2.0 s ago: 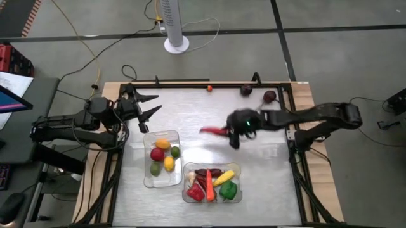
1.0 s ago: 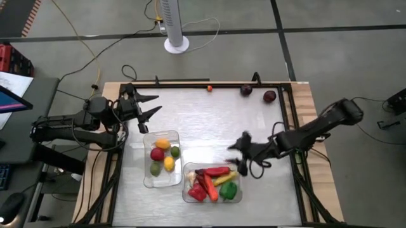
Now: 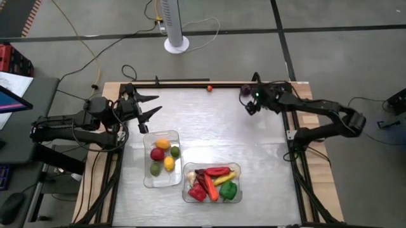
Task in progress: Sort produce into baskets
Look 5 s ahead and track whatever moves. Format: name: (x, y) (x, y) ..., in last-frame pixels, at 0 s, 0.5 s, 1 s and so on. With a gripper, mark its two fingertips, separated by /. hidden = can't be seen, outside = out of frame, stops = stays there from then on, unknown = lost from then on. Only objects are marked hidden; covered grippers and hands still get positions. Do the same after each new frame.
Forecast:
dark red round fruit: hidden hidden hidden hidden hidden (198, 137) (180, 148) (162, 155) (168, 162) (174, 168) (174, 168)
yellow lemon: (169, 163) (169, 163) (169, 163) (169, 163) (169, 163) (169, 163) (169, 163) (166, 167) (165, 173) (164, 179) (164, 179)
robot's right gripper: (249, 102)/(261, 94) (260, 96)/(273, 90) (263, 98)/(275, 92) (264, 99)/(272, 95) (245, 106)/(251, 100) (201, 135)/(204, 126) (179, 151)/(179, 141) (176, 152)/(175, 138) (204, 115)/(209, 103) (234, 95)/(244, 88) (239, 91)/(250, 83)

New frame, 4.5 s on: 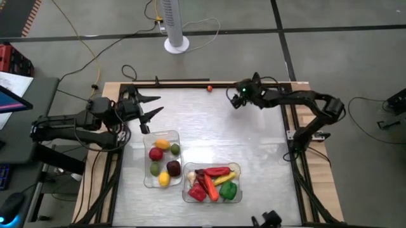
dark purple round vegetable: hidden hidden hidden hidden (218, 154) (219, 181) stops
robot's left gripper: (161, 97)/(163, 106) (162, 98)/(165, 107) (162, 98)/(165, 107) (162, 97)/(165, 106) (162, 97)/(165, 105) (161, 97)/(164, 105) (161, 97)/(164, 105) (161, 96)/(164, 105) (162, 94)/(165, 103) (164, 94)/(168, 102) (182, 90)/(186, 96)
robot's right gripper: (234, 95)/(244, 88) (239, 91)/(250, 83) (238, 96)/(248, 89) (233, 101)/(242, 94) (215, 160)/(213, 147) (212, 186)/(210, 169) (213, 146)/(216, 130) (217, 106)/(226, 96) (204, 100)/(214, 93) (207, 103)/(216, 96) (216, 107)/(226, 97)

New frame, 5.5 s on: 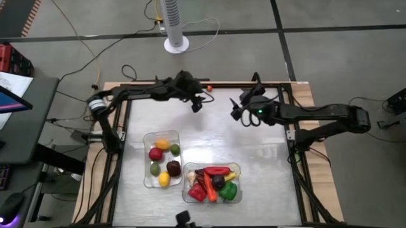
long red chili pepper: (216, 171) (216, 171) (216, 171) (216, 171) (216, 171) (216, 171) (217, 170) (219, 168) (225, 165) stops
dark purple round vegetable: (218, 182) (218, 182) (218, 182) (218, 182) (218, 182) (218, 182) (219, 181) (221, 179) (226, 176) stops
clear plastic vegetable basket: (212, 183) (212, 183) (212, 183) (212, 183) (212, 183) (212, 183) (213, 182) (215, 180) (220, 176) stops
robot's left gripper: (203, 92)/(205, 97) (206, 92)/(208, 97) (207, 86)/(209, 91) (208, 89)/(210, 94) (196, 95)/(197, 101) (190, 90)/(192, 95) (200, 92)/(202, 97) (200, 89)/(203, 94) (203, 88)/(205, 93) (203, 85)/(206, 92) (200, 83)/(201, 91)

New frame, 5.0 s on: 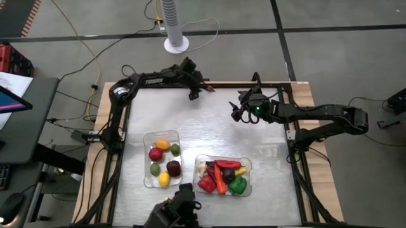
small red strawberry: (209, 89) (209, 89) (209, 89) hidden hidden hidden (209, 89) (194, 95) (183, 98) hidden hidden
robot's left gripper: (200, 83)/(201, 91) (203, 84)/(205, 91) (201, 83)/(202, 90) (208, 88)/(209, 95) (206, 94)/(206, 100) (201, 91)/(203, 96) (205, 86)/(208, 91) (206, 80)/(210, 87) (203, 84)/(206, 91) (192, 87)/(195, 94) (184, 92)/(188, 99)

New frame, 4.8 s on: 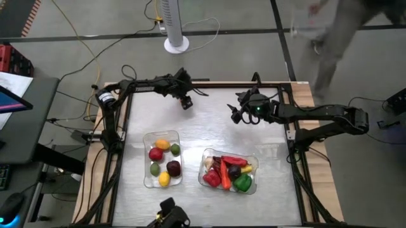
robot's left gripper: (187, 92)/(190, 98) (181, 94)/(185, 100) (181, 94)/(185, 100) (181, 95)/(183, 98) (179, 119)/(179, 122) (165, 142)/(165, 148) (174, 131)/(174, 141) (169, 120)/(170, 129) (164, 112)/(167, 120) (161, 114)/(164, 123) (154, 113)/(157, 122)
robot's right gripper: (227, 104)/(236, 94) (228, 105)/(236, 94) (228, 105)/(236, 94) (228, 105)/(236, 94) (232, 104)/(241, 93) (233, 104)/(242, 93) (238, 105)/(246, 94) (249, 104)/(256, 93) (257, 108)/(263, 98) (264, 111)/(268, 101) (264, 112)/(269, 101)

